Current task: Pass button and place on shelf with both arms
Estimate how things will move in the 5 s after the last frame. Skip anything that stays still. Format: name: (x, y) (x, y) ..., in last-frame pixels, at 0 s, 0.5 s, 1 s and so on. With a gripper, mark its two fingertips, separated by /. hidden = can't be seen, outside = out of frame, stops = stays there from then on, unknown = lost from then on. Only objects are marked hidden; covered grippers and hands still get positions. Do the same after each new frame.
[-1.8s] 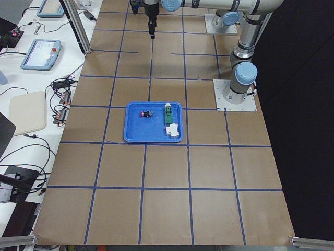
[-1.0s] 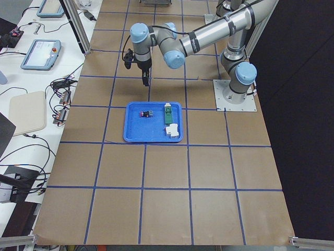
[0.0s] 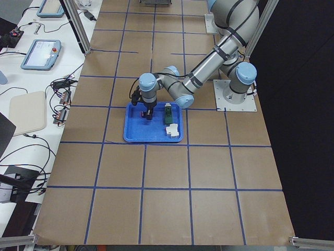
red and black push button: (147, 113) (144, 112) (141, 110) (138, 109) (134, 86) (136, 60) hidden hidden hidden hidden hidden
robot's left gripper: (152, 119)/(154, 107) (151, 122)/(153, 110) (151, 119)/(152, 113) (143, 114)/(145, 109) (134, 91)/(139, 88) (134, 59)/(140, 58) (144, 32)/(150, 33) (155, 11)/(161, 12) (160, 7)/(166, 7) (160, 4)/(165, 5) (160, 2)/(165, 3)
robot's right gripper: (158, 1)/outside (158, 2)/outside (158, 1)/outside outside outside outside outside outside outside outside outside

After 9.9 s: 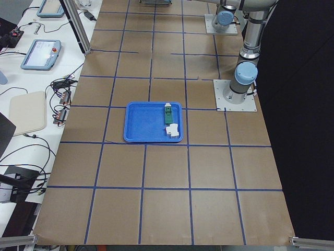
robot's left gripper: outside outside outside (150, 3)/(165, 2) (147, 19)/(159, 12) (150, 34)/(154, 25) (155, 40)/(156, 30) stops

